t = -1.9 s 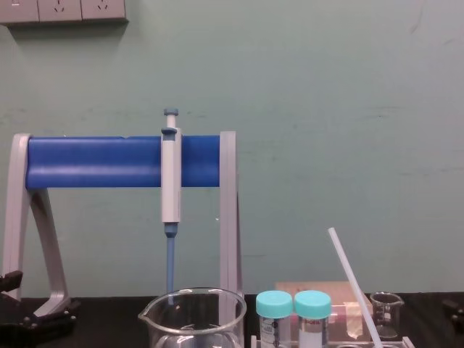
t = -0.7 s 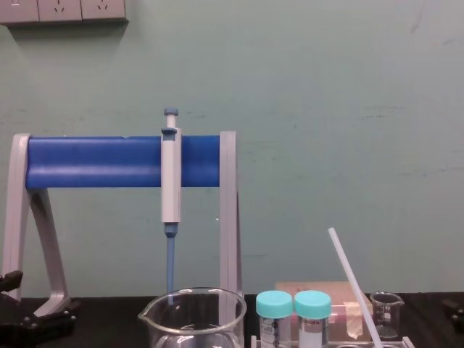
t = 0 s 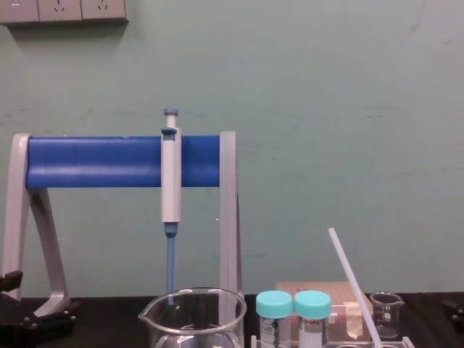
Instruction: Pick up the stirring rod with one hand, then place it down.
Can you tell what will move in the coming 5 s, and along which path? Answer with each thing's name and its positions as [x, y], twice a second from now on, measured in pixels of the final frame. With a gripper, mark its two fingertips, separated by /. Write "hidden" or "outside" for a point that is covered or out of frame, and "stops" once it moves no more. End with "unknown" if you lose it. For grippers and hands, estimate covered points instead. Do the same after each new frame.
white stirring rod: [370, 325] [370, 325] [370, 325] [370, 325] [370, 325] [370, 325] [370, 325] [370, 325] [376, 323] [372, 312] [371, 292]
right black gripper: [447, 308]/[463, 296] [447, 308]/[463, 296] [418, 274]/[463, 264] [349, 237]/[399, 230] [322, 256]/[371, 245] [318, 270]/[367, 258] [318, 269]/[365, 259] [328, 267]/[355, 261] [341, 265]/[347, 263] [338, 253]/[345, 251] [340, 230]/[347, 228]

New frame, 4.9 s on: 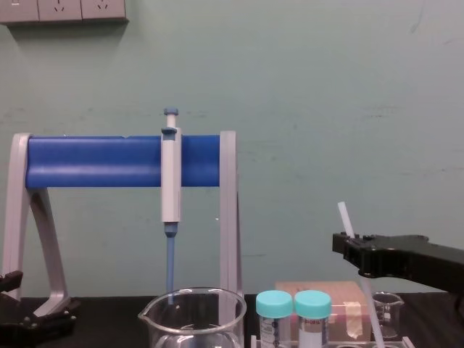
white stirring rod: [369, 304] [379, 243] [390, 186] [400, 163] [403, 170] [403, 172] [404, 173] [401, 175] [397, 176] stops
right black gripper: [336, 243]/[344, 241] [354, 181]/[361, 179] [371, 123]/[378, 122] [382, 101]/[390, 101] [384, 108]/[392, 108] [384, 110]/[392, 110] [384, 111]/[392, 111] [381, 113]/[389, 113] [377, 114]/[385, 114] stops

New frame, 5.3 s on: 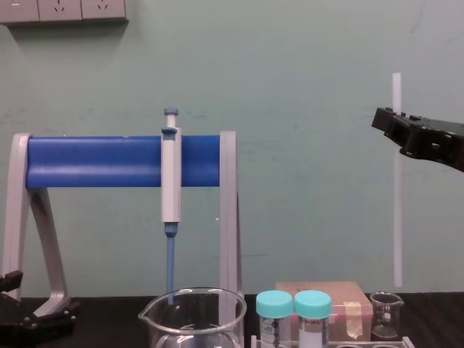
white stirring rod: [397, 180] [399, 215] [394, 240] [384, 244] [378, 265] [377, 292] [376, 308] [377, 314] [374, 315] [365, 320] [365, 323]
right black gripper: [377, 118]/[385, 117] [376, 151]/[384, 150] [373, 173]/[381, 173] [363, 178]/[371, 176] [355, 200]/[363, 198] [352, 228]/[359, 225] [349, 243]/[356, 241] [348, 250]/[357, 248] [343, 250]/[360, 246] [332, 252]/[366, 243] [336, 244]/[383, 233]

